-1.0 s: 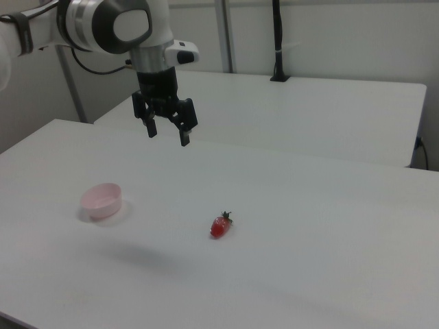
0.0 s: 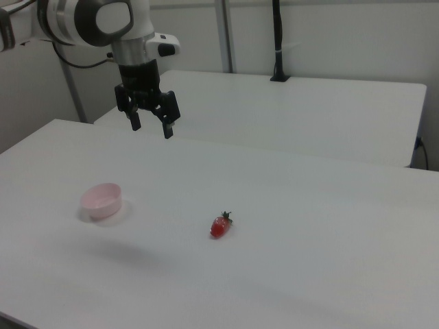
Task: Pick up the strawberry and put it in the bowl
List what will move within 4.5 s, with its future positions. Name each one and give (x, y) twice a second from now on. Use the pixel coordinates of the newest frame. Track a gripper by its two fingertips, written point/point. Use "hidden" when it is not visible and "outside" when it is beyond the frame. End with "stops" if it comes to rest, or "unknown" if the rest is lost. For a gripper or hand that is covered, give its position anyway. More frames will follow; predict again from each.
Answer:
red strawberry: (221, 225) (221, 225) (221, 225) (221, 225) (219, 225) (192, 209) (155, 188) (127, 175) (117, 185) (107, 195)
gripper: (169, 137)/(139, 130) (201, 157)/(171, 152) (237, 195)/(207, 191) (234, 222)/(206, 217) (231, 232)/(211, 229) (228, 224)/(215, 222) (179, 181)/(166, 180) (123, 181)/(109, 181) (110, 194)/(88, 195) (134, 153)/(108, 150)

